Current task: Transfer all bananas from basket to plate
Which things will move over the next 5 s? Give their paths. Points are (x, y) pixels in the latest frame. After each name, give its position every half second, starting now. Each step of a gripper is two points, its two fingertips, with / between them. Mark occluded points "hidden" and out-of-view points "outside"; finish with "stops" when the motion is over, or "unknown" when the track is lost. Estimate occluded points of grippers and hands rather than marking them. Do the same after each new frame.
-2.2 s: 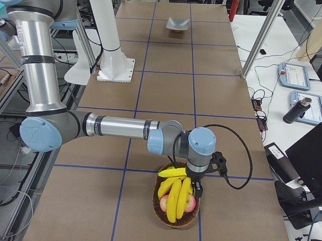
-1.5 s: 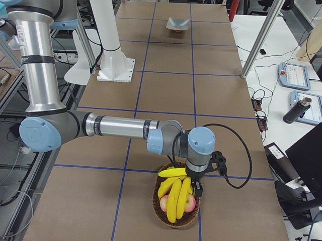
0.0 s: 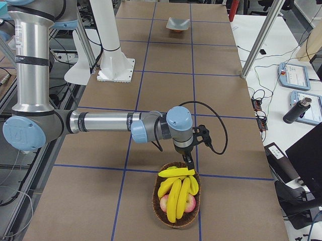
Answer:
short yellow banana: (177, 172) (177, 172) (177, 172) (177, 172) (177, 172) (178, 171) (180, 170) (186, 162) (194, 151) (204, 127) (215, 99)
robot's right gripper: (183, 150)/(189, 167) (171, 158)/(176, 174) (169, 163)/(172, 179) (169, 166)/(171, 176) (169, 167)/(171, 176) (170, 168)/(172, 175) (173, 168)/(176, 175) (177, 163)/(179, 170) (184, 153)/(186, 159) (198, 131)/(202, 137) (207, 100)/(211, 105)

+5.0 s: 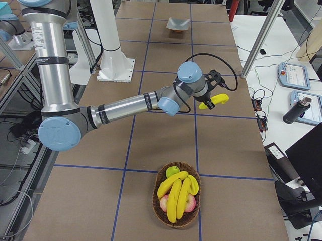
short yellow banana: (215, 100) (209, 77) (203, 53) (195, 41) (191, 33) (189, 28) (186, 22) (185, 21) (185, 20) stops
robot's left gripper: outside outside (195, 2)/(196, 1) (194, 6)/(197, 3) (191, 11)/(196, 8) (187, 18)/(193, 14) (185, 20)/(192, 14) (182, 23)/(189, 17) (181, 24)/(188, 18) (183, 24)/(187, 21) (183, 24)/(186, 21)
robot's right gripper: (207, 101)/(211, 107) (206, 75)/(211, 80) (196, 57)/(200, 61) (188, 43)/(191, 47) (181, 34)/(184, 38) (179, 29)/(181, 33) (178, 26)/(180, 30) (177, 25)/(180, 29) (176, 24)/(179, 28) stops

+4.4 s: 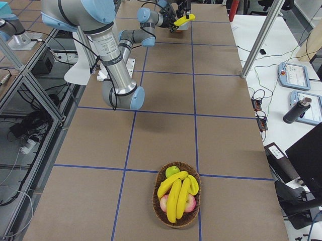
short yellow banana: (184, 20) (183, 20) (182, 21) (182, 22) (180, 23) (176, 23) (174, 23) (174, 23) (175, 23) stops
robot's left gripper: (183, 24)/(187, 20) (183, 24)/(187, 21) (184, 24)/(186, 22) (184, 25)/(187, 23) (183, 26)/(185, 24) (179, 26)/(181, 25) (175, 25)/(176, 25) (176, 23)/(177, 24) (178, 23)/(178, 24) (178, 21)/(178, 24) (180, 18)/(180, 21)
robot's right gripper: (176, 23)/(178, 28) (176, 22)/(178, 27) (173, 19)/(178, 28) (174, 19)/(180, 30) (188, 32)/(193, 44) (204, 52)/(209, 63) (209, 73)/(217, 83) (213, 92)/(224, 103) (214, 99)/(226, 110) (213, 104)/(226, 115) (209, 115)/(220, 127)

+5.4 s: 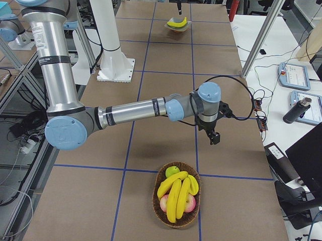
robot's right gripper: (200, 132)/(211, 144) (185, 155)/(199, 168) (170, 177)/(185, 188) (165, 193)/(180, 204) (163, 195)/(177, 206) (166, 192)/(180, 202) (167, 195)/(181, 204) (168, 194)/(181, 203) (170, 196)/(179, 201) (173, 193)/(180, 197) (175, 190)/(182, 195)

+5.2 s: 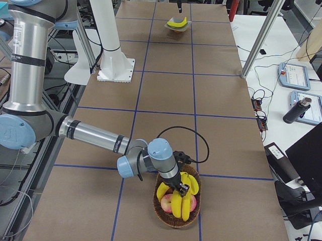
long yellow banana: (177, 197) (177, 196) (179, 194) (188, 163) (197, 130) (205, 98) (204, 74) (200, 53) (194, 41) (187, 32) (183, 29)
robot's left gripper: (181, 13)/(180, 15) (181, 13)/(180, 15) (181, 13)/(180, 15) (181, 13)/(180, 15) (181, 13)/(181, 15) (183, 12)/(182, 13) (191, 11)/(189, 11) (194, 13)/(192, 10) (187, 17)/(183, 12) (179, 20)/(173, 14) (174, 24)/(168, 16)
robot's right gripper: (175, 191)/(183, 195) (176, 190)/(184, 195) (178, 185)/(186, 190) (192, 168)/(200, 173) (206, 135)/(213, 141) (207, 96)/(211, 102) (204, 61)/(205, 68) (199, 45)/(199, 52) (194, 35)/(193, 42) (188, 29)/(187, 36) (183, 25)/(182, 31)

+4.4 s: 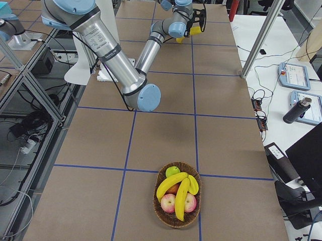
long yellow banana: (188, 33) (184, 30) (180, 27) (178, 26) (177, 25) (176, 25) (175, 25) (174, 25) (174, 25) hidden (174, 28)
robot's left gripper: (180, 20)/(174, 14) (175, 23)/(168, 16) (173, 27)/(166, 19) (173, 28)/(166, 21) (172, 29)/(166, 21) (171, 30)/(166, 24) (169, 29)/(166, 26) (168, 30)/(165, 26) (169, 31)/(166, 28) (169, 33)/(167, 30) (169, 33)/(168, 31)
robot's right gripper: (189, 30)/(188, 37) (183, 25)/(183, 32) (180, 23)/(180, 30) (179, 22)/(178, 28) (177, 21)/(177, 28) (176, 20)/(176, 27) (176, 20)/(175, 27) (175, 18)/(175, 27) (176, 16)/(176, 30) (186, 31)/(186, 44) (199, 56)/(200, 69)

